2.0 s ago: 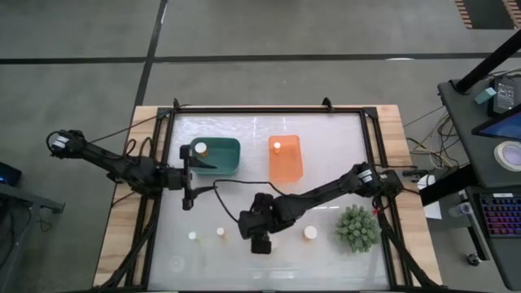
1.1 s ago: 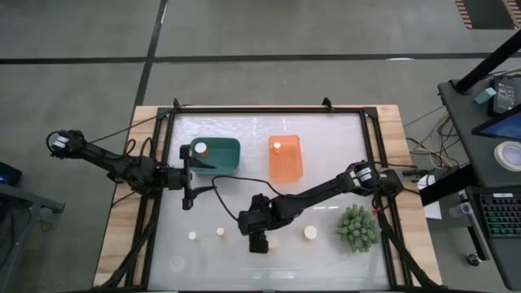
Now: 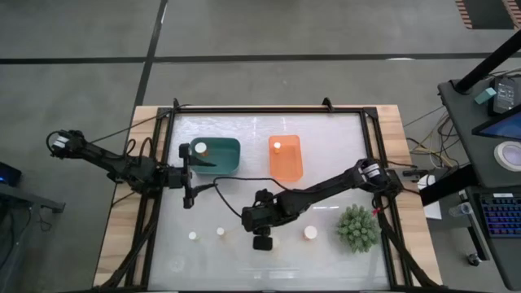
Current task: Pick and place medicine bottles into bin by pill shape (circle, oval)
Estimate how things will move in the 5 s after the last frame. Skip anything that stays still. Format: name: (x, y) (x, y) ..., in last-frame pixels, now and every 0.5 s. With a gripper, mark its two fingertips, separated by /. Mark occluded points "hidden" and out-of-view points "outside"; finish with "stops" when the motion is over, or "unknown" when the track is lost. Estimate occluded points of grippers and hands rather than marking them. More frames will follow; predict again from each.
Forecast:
robot's right gripper: (254, 228)/(254, 222) (265, 193)/(266, 187) (276, 163)/(277, 157) (286, 147)/(288, 142) (285, 144)/(287, 140) (286, 147)/(288, 142) (286, 148)/(288, 144) (285, 146)/(288, 141) (285, 144)/(288, 139) (281, 157)/(283, 150) (281, 186)/(282, 178)

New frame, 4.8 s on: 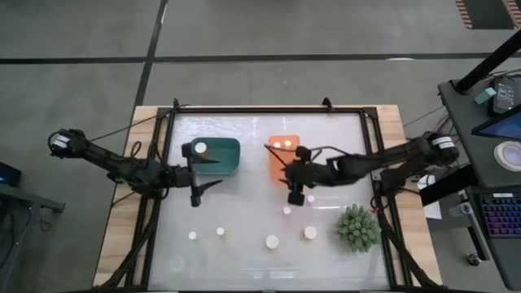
robot's left gripper: (221, 163)/(223, 179) (227, 166)/(230, 182) (243, 170)/(245, 187) (250, 181)/(253, 197) (227, 211)/(228, 226) (220, 222)/(219, 237) (221, 223)/(221, 238) (221, 228)/(221, 233) (232, 224)/(231, 230) (245, 200)/(244, 205) (257, 193)/(255, 198)
robot's right gripper: (279, 179)/(280, 171) (289, 184)/(290, 176) (300, 187)/(300, 178) (306, 187)/(305, 178) (306, 187)/(305, 178) (306, 187)/(305, 178) (306, 187)/(305, 178) (306, 187)/(305, 178) (305, 183)/(305, 174) (295, 187)/(295, 178) (279, 195)/(279, 186)

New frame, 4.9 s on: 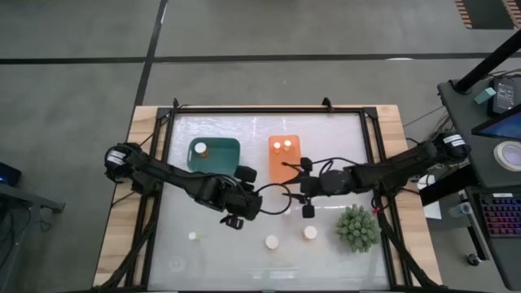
robot's left gripper: (255, 193)/(253, 199) (261, 193)/(259, 199) (261, 192)/(260, 198) (262, 192)/(261, 198) (263, 189)/(260, 200) (255, 183)/(252, 198) (262, 186)/(261, 202) (268, 187)/(268, 202) (271, 190)/(271, 203) (271, 193)/(271, 198) (269, 192)/(269, 195)
robot's right gripper: (282, 193)/(282, 185) (271, 197)/(271, 190) (265, 206)/(265, 195) (264, 202)/(264, 196) (264, 202)/(264, 196) (271, 200)/(271, 195) (268, 198)/(267, 193) (267, 197)/(267, 192) (267, 197)/(266, 191) (267, 197)/(266, 192) (269, 200)/(269, 188)

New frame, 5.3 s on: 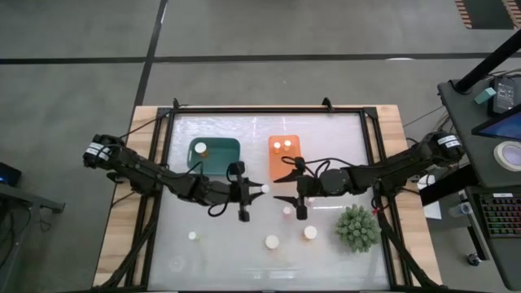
small white-capped medicine bottle: (265, 189) (265, 187) (265, 187) (265, 187) (265, 187) (265, 187) (266, 185) (269, 176) (276, 154) (280, 153) (281, 155)
robot's left gripper: (266, 186)/(266, 190) (266, 185)/(266, 188) (266, 185)/(266, 188) (266, 184)/(267, 188) (266, 185)/(267, 188) (266, 184)/(267, 188) (266, 181)/(267, 190) (258, 176)/(260, 190) (252, 172)/(254, 186) stops
robot's right gripper: (273, 196)/(273, 183) (266, 193)/(266, 180) (265, 192)/(266, 179) (265, 192)/(265, 179) (262, 191)/(263, 178) (263, 189)/(263, 181) (263, 189)/(264, 182) (266, 180)/(267, 173) (273, 153)/(276, 148) (279, 152)/(282, 148) (277, 156)/(280, 152)

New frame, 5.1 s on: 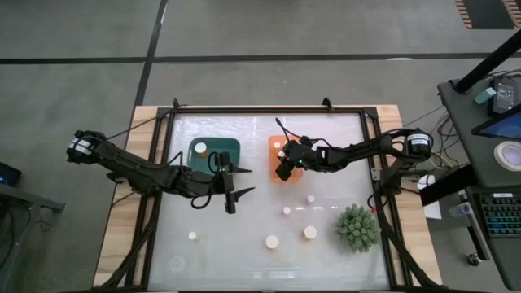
robot's left gripper: (252, 172)/(254, 186) (252, 172)/(254, 186) (252, 172)/(254, 186) (253, 172)/(255, 186) (259, 187)/(259, 202) (271, 206)/(271, 222) (270, 216)/(271, 231) (271, 234)/(272, 248) stops
robot's right gripper: (277, 156)/(280, 152) (276, 156)/(281, 149) (279, 166)/(282, 158) (285, 200)/(285, 191) (290, 212)/(288, 202) (292, 201)/(291, 194) (305, 181)/(304, 174) stops

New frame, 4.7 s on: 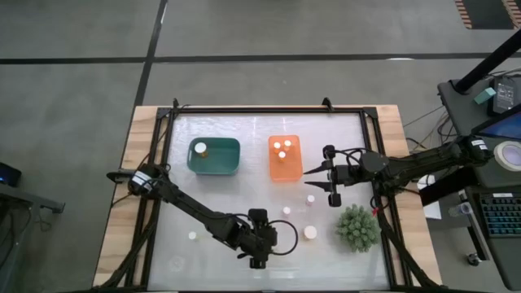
large white-capped medicine bottle: (272, 243) (271, 243) (271, 243) hidden (234, 171) (224, 155) (219, 150) (217, 150) hidden hidden hidden
robot's left gripper: (272, 230)/(272, 249) (273, 233)/(273, 249) (273, 234)/(273, 245) (264, 207)/(265, 220) (244, 167)/(249, 177) (220, 147)/(228, 153) (212, 144)/(221, 148) stops

